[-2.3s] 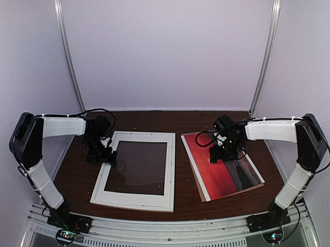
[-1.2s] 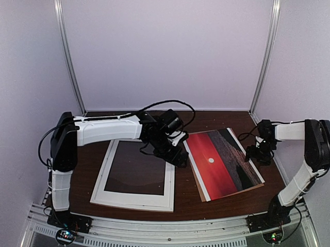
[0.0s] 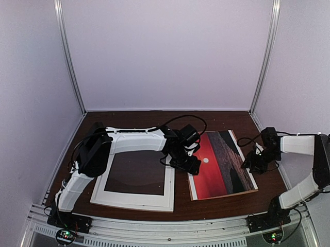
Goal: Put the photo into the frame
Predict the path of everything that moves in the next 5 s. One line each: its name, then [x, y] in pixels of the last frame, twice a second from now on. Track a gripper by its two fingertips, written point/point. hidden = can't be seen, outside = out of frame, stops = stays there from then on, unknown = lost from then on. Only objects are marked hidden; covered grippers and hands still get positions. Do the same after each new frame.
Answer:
robot's left gripper: [184, 169]/[198, 174] [183, 169]/[198, 173] [183, 169]/[198, 173] [185, 169]/[198, 172] [186, 169]/[197, 171] [186, 169]/[197, 170] [186, 169]/[197, 169] [184, 166]/[198, 168] stops
robot's right gripper: [241, 167]/[249, 171] [234, 167]/[241, 170] [231, 167]/[242, 170] [241, 168]/[253, 171] [241, 170]/[250, 172] [243, 176]/[250, 179] [245, 180]/[250, 182] [244, 172]/[250, 173] [234, 153]/[245, 155] [227, 142]/[240, 144] [225, 139]/[237, 141]

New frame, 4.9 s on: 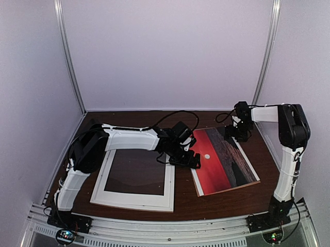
robot's left gripper: [183, 164]/[199, 167] [183, 164]/[199, 167] [183, 165]/[199, 167] [183, 164]/[199, 167] [183, 164]/[199, 167] [186, 166]/[201, 168] [193, 167]/[207, 169] [193, 167]/[207, 168] [197, 167]/[211, 167] [201, 167]/[214, 167] [201, 168]/[213, 168]
robot's right gripper: [225, 139]/[237, 141] [226, 138]/[238, 140] [227, 137]/[239, 139] [232, 140]/[243, 143] [236, 146]/[245, 148] [236, 147]/[246, 149] [236, 147]/[246, 149] [236, 147]/[245, 150] [238, 148]/[246, 151] [242, 151]/[247, 153] [242, 152]/[245, 154]

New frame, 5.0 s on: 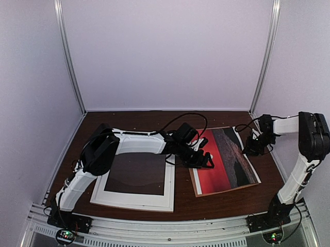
red sunset photo: [221, 159] [220, 159] [220, 159] [220, 159] [219, 159] [219, 160] [219, 160] [219, 160] [217, 159] [216, 159] [214, 158]
robot's right gripper: [242, 152]/[245, 154] [245, 155]/[245, 156] [246, 156]/[252, 158] [246, 157]/[249, 159] [246, 159]/[246, 159] [245, 161]/[246, 162] [251, 166]/[260, 170] [249, 173]/[257, 177] [250, 175]/[253, 177] [250, 176]/[250, 176] [249, 172]/[249, 172]

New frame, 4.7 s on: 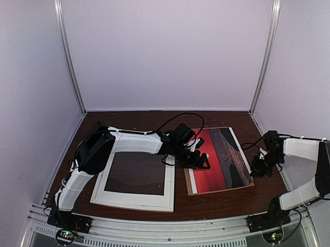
red sunset photo: [216, 159] [214, 156] [215, 142] [211, 125] [201, 122] [199, 122] [193, 115] [181, 111] [145, 128] [129, 149] [129, 152]
robot's left gripper: [196, 168]/[209, 168] [189, 167]/[203, 169] [176, 141]/[190, 146] [182, 123]/[196, 134] [198, 130]/[213, 149] [200, 127]/[207, 137] [196, 121]/[196, 122] [167, 94]/[167, 94] [121, 111]/[121, 111] [98, 142]/[98, 142] [97, 151]/[98, 151]
robot's right gripper: [250, 175]/[250, 175] [247, 162]/[247, 162] [243, 134]/[243, 134] [232, 115]/[232, 115] [222, 108]/[222, 108] [220, 111]/[220, 111] [217, 105]/[227, 112] [221, 93]/[235, 102] [212, 104]/[226, 112] [178, 142]/[192, 148] [150, 160]/[164, 167]

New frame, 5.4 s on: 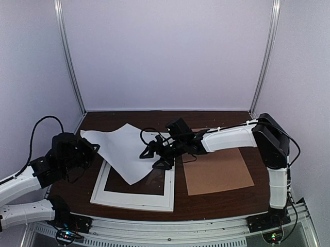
red sunset photo: [129, 149] [126, 140] [127, 140] [127, 139] [127, 140] [127, 138] [127, 137] [129, 142] [142, 151] [142, 161] [138, 165]
robot's left gripper: [98, 145]/[98, 145] [96, 130]/[97, 130] [99, 129]/[99, 128] [99, 128]/[99, 127] [101, 125]/[101, 125] [102, 122]/[102, 122] [98, 122]/[98, 122] [99, 135]/[99, 135] [92, 155]/[98, 142] [86, 152]/[99, 141] [83, 146]/[101, 141]
robot's right gripper: [140, 158]/[152, 167] [139, 165]/[151, 175] [138, 157]/[148, 168] [135, 155]/[144, 169] [136, 152]/[143, 166] [140, 155]/[145, 168] [142, 152]/[145, 159] [152, 148]/[152, 148] [164, 140]/[164, 140] [166, 148]/[166, 148] [162, 154]/[162, 154]

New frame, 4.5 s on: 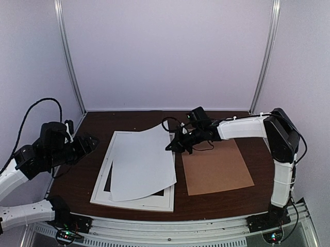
red sunset photo: [142, 162] [138, 165] [138, 164] [137, 163] [134, 164] [134, 165] [134, 164] [136, 166] [137, 166] stops
robot's left gripper: [85, 150]/[99, 140] [83, 146]/[101, 141] [85, 147]/[103, 143] [88, 150]/[106, 147] [89, 151]/[108, 148] [90, 152]/[108, 150] [90, 152]/[108, 150] [90, 153]/[109, 151] [89, 158]/[107, 156] [94, 171]/[111, 167] [102, 172]/[116, 168]
robot's right gripper: [166, 149]/[166, 149] [162, 155]/[162, 155] [164, 156]/[164, 156] [164, 153]/[164, 153] [159, 154]/[159, 154] [159, 158]/[159, 158] [157, 156]/[159, 159] [159, 158]/[166, 162] [169, 156]/[181, 160] [170, 160]/[183, 162] [200, 150]/[212, 152]

